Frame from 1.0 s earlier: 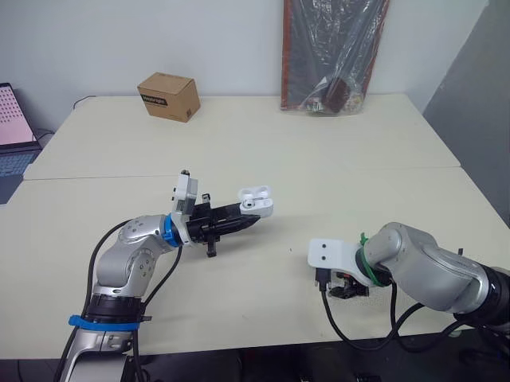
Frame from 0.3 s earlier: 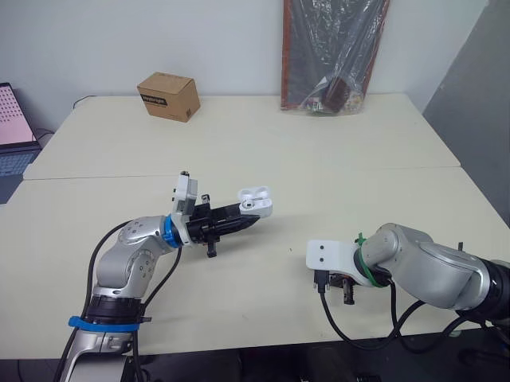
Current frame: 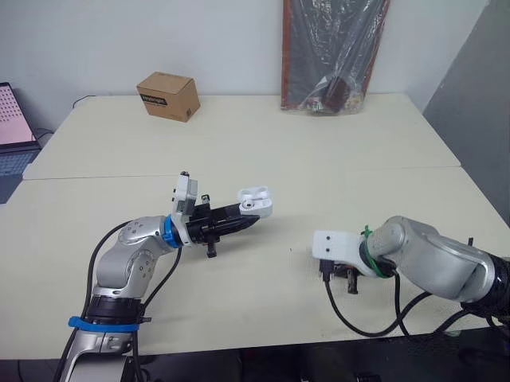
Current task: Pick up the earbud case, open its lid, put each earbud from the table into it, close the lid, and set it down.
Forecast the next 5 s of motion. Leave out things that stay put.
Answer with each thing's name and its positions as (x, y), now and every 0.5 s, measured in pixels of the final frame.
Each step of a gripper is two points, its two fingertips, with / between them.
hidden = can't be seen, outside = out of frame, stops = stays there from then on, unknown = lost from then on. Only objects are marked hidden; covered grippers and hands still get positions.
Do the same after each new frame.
white earbud case: (256, 202) (255, 200) (255, 198) (256, 195) (259, 192) (260, 185) (261, 180) (261, 177) (261, 182) (261, 187) (263, 188)
white earbud: (248, 204) (248, 201) (248, 198) (249, 195) (252, 191) (253, 185) (254, 181) (254, 180) (253, 183) (253, 188) (255, 189)
white earbud: hidden (308, 229) (295, 201) (280, 181) (269, 178) (269, 175) (269, 173) (269, 177) (268, 181) (269, 185) (270, 187)
left gripper: (261, 216)/(256, 205) (260, 214)/(255, 202) (260, 211)/(255, 200) (261, 208)/(256, 197) (264, 204)/(259, 193) (265, 198)/(260, 187) (267, 194)/(261, 183) (265, 193)/(261, 181) (265, 196)/(261, 185) (265, 201)/(261, 189) (267, 203)/(262, 191)
right gripper: (331, 263)/(333, 259) (312, 241)/(315, 235) (290, 204)/(295, 197) (273, 184)/(279, 176) (261, 181)/(268, 174) (262, 177)/(268, 169) (262, 175)/(269, 166) (253, 189)/(270, 166) (276, 157)/(282, 149) (270, 166)/(273, 162) (258, 168)/(261, 165)

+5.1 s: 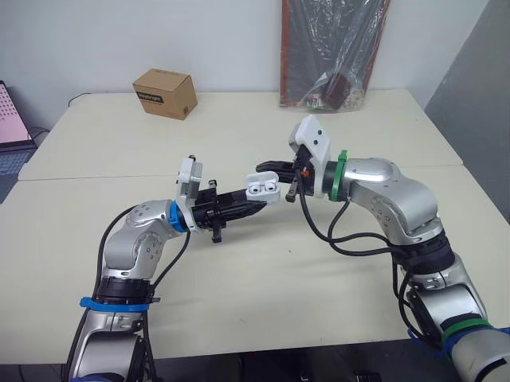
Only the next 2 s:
white earbud case: (263, 188) (263, 191) (260, 198) (260, 202) (261, 205)
left gripper: (267, 203)/(262, 191) (267, 201)/(262, 189) (263, 205)/(259, 196) (265, 210)/(261, 201) (269, 214)/(264, 205)
right gripper: (256, 169)/(258, 166) (261, 173)/(264, 169) (288, 193)/(291, 190) (296, 202)/(298, 199) (297, 207)/(300, 205)

